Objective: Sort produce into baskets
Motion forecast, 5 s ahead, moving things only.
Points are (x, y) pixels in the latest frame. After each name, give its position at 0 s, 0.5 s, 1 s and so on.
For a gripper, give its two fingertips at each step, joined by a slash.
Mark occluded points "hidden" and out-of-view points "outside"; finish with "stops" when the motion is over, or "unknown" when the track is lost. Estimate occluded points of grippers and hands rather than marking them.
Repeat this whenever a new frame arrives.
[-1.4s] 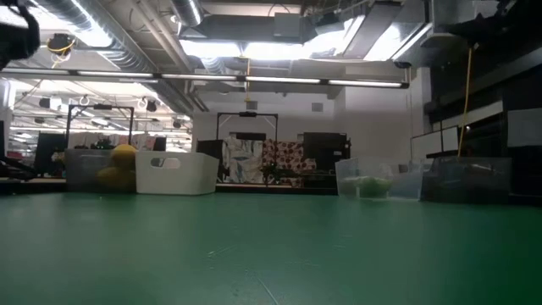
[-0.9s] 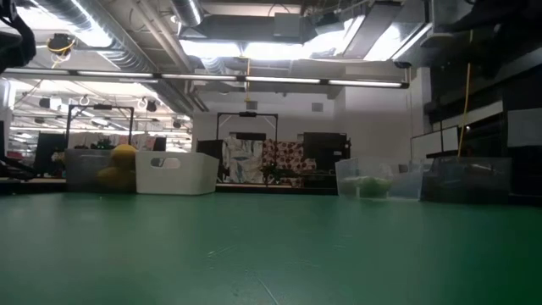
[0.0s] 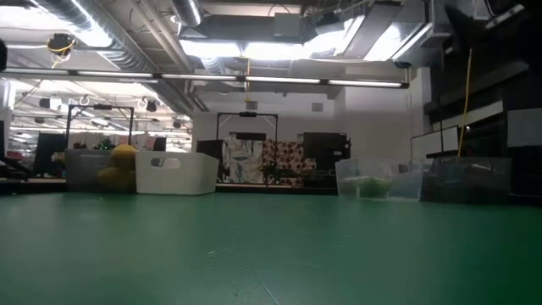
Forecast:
robot's left gripper: outside outside outside outside outside (51, 24)/outside stops
robot's right gripper: outside/(448, 15) (523, 0)/(466, 33) (505, 78)/(456, 100) (498, 86)/(451, 103) (477, 91)/(439, 109) stops

